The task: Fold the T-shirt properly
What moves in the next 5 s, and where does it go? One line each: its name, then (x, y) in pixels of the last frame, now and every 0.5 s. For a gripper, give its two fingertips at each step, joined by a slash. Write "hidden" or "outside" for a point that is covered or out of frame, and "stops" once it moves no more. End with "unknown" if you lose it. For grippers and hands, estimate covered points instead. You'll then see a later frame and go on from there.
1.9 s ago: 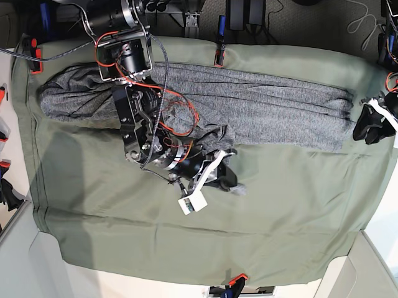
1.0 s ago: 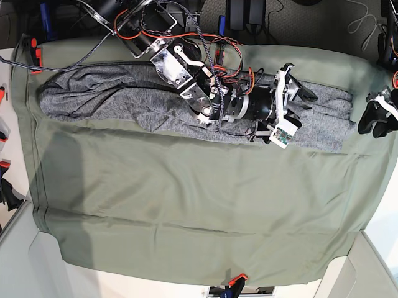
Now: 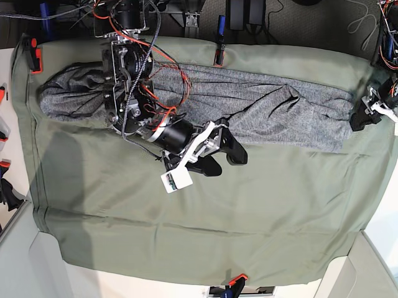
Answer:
grey T-shirt: (198, 106) (198, 106) (198, 106) (204, 107) (214, 109) (224, 111) (215, 109) (203, 106) (203, 106) (203, 106) (197, 109)
robot's left gripper: (361, 126)/(352, 131) (341, 124)/(335, 129) (325, 122)/(318, 126) (301, 121)/(293, 120) (308, 134)/(306, 133) (351, 159)/(349, 159) (277, 146)/(274, 144) (247, 128)/(231, 109) (233, 131)/(218, 108) (221, 122)/(206, 97) (225, 126)/(210, 102)
robot's right gripper: (247, 178)/(224, 189) (246, 171)/(223, 183) (246, 171)/(223, 183) (243, 169)/(220, 182) (242, 169)/(219, 182) (242, 171)/(218, 184) (241, 172)/(217, 185) (194, 186)/(168, 198) (127, 172)/(104, 176) (118, 145)/(95, 147) (127, 116)/(107, 117)

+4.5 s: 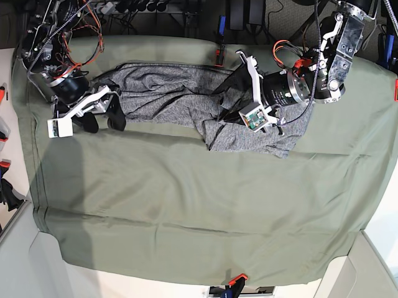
grey T-shirt: (203, 106) (197, 109) (192, 112) (186, 115) (181, 116) (176, 118) (180, 116) (184, 114) (187, 112) (188, 112) (201, 127)
robot's left gripper: (221, 122)/(206, 97) (225, 126)/(210, 102) (270, 157)/(251, 137) (275, 153)/(257, 134) (276, 152)/(258, 134) (274, 150)/(256, 132) (271, 151)/(253, 132) (183, 68)/(183, 67) (183, 75)/(183, 74) (203, 90)/(202, 89) (222, 134)/(221, 133)
robot's right gripper: (118, 145)/(95, 147) (127, 116)/(107, 117) (157, 113)/(155, 113) (68, 143)/(66, 142) (123, 159)/(121, 159) (236, 126)/(214, 137) (243, 143)/(220, 160) (139, 200)/(139, 200) (157, 181)/(157, 181) (173, 174)/(173, 174) (168, 162)/(168, 162)

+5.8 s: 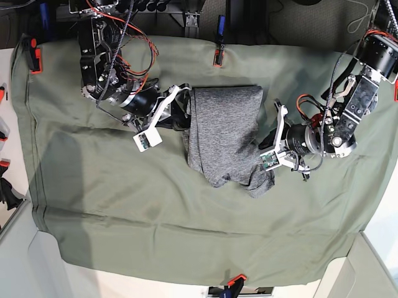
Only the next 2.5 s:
robot's left gripper: (254, 148)/(254, 147) (274, 111)/(273, 110) (293, 2)/(293, 1) outside outside (248, 0)/outside
robot's right gripper: (188, 143)/(188, 143) (131, 132)/(131, 132) (122, 26)/(122, 26) outside outside outside

